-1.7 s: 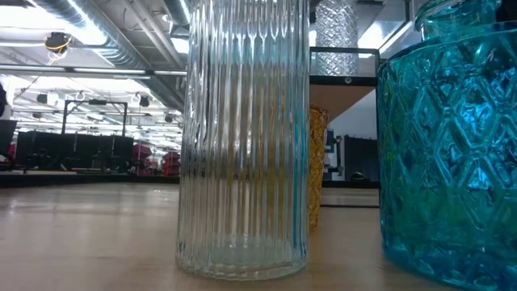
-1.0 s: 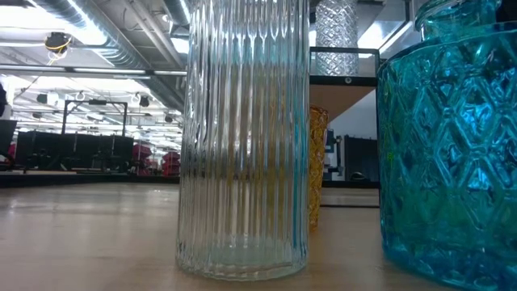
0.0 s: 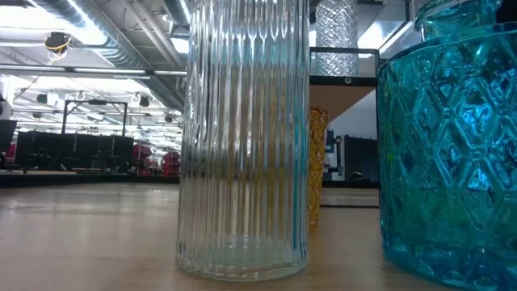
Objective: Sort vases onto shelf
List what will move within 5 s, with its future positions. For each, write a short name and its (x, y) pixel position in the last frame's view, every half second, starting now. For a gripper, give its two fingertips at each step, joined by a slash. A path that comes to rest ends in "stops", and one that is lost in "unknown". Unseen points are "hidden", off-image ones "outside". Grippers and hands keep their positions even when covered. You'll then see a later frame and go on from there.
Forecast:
robot's left gripper: outside (243, 58)/(247, 48) (251, 82)/(253, 74) (247, 83)/(248, 76) (258, 82)/(260, 76) (261, 95)/(263, 88) (262, 95)/(263, 89) (264, 96)/(266, 90) (264, 89)/(267, 82) (254, 57)/(256, 48) (237, 75)/(240, 69)

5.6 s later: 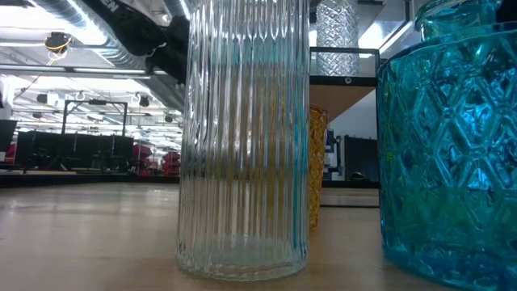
robot's left gripper: (236, 104)/(238, 102) (229, 117)/(232, 116) (236, 109)/(238, 108) (186, 69)/(186, 69) outside outside outside outside outside outside outside

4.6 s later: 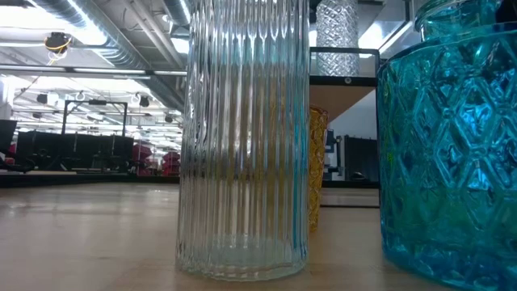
squat clear glass vase: hidden (8, 87) (138, 22) (198, 13) hidden hidden hidden hidden hidden hidden hidden
robot's left gripper: outside outside outside outside (208, 7)/(209, 5) (218, 33)/(220, 31) (226, 36)/(229, 31) (227, 33)/(230, 28) (193, 25)/(193, 25) (215, 57)/(215, 57) (235, 58)/(235, 58)

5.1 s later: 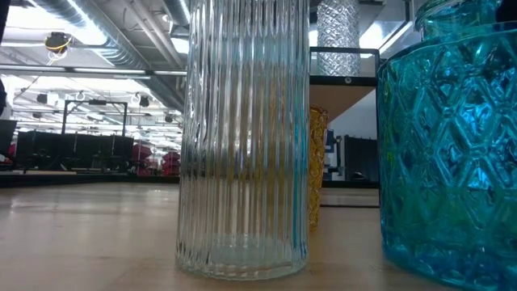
teal glass bottle vase: (462, 150) (462, 150) (462, 150) (462, 150) (462, 150) (462, 150) (462, 150) (462, 150) (457, 149) (443, 147) (421, 144)
robot's left gripper: (240, 57)/(240, 57) (249, 53)/(249, 53) (257, 49)/(257, 49) (243, 53)/(243, 53) (156, 23)/(156, 23) (87, 75)/(87, 75) (64, 80)/(64, 80) (79, 68)/(79, 68) (79, 68)/(79, 68) (87, 70)/(87, 70) (86, 71)/(86, 71)
robot's right gripper: outside outside outside outside outside outside outside outside/(436, 15) (460, 0)/(400, 62) (406, 40)/(400, 46) (385, 54)/(384, 56)

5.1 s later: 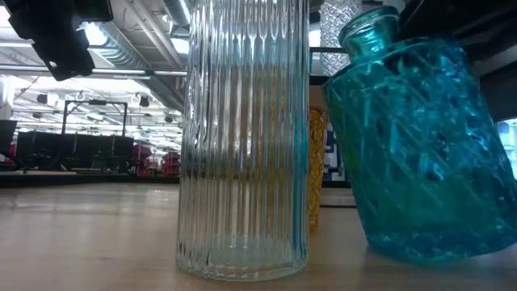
teal glass bottle vase: (417, 144) (386, 154) (364, 155) (353, 158) (344, 159) (361, 160) (399, 140) (410, 91) (410, 50) (359, 54) (326, 53)
amber glass vase: (296, 166) (296, 166) (288, 166) (276, 164) (264, 163) (258, 162) stops
robot's left gripper: (87, 72)/(87, 72) (87, 72)/(87, 72) (86, 71)/(86, 71) (83, 71)/(83, 71) (79, 72)/(79, 72) (75, 77)/(75, 77) (85, 80)/(85, 80) (64, 121)/(64, 121) (73, 126)/(73, 126) (81, 124)/(81, 124) (80, 124)/(80, 124)
robot's right gripper: (392, 52)/(387, 59) (395, 57)/(373, 83) (366, 71)/(358, 93) (338, 79)/(344, 97) (305, 85)/(321, 104) (310, 100)/(316, 108) (458, 90)/(465, 96) (435, 50)/(445, 53) (401, 15)/(408, 19) (346, 33)/(351, 37) (321, 41)/(326, 44)

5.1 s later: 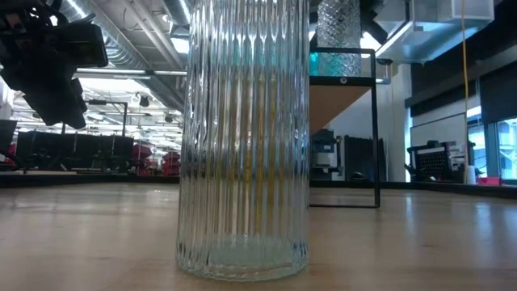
teal glass bottle vase: (320, 53) (310, 53) stops
robot's left gripper: (80, 124)/(80, 124) (78, 125)/(78, 125) (76, 125)/(76, 125) (91, 121)/(91, 121) (169, 92)/(169, 92) (207, 83)/(207, 83) (220, 82)/(220, 82) (206, 67)/(206, 67) outside outside outside
robot's right gripper: (316, 44)/(321, 47) (309, 50)/(314, 53) (304, 47)/(319, 55) (305, 28)/(317, 35) (316, 7)/(327, 14) (333, 13)/(344, 18) (346, 12)/(357, 15) (356, 11)/(366, 15) outside outside outside

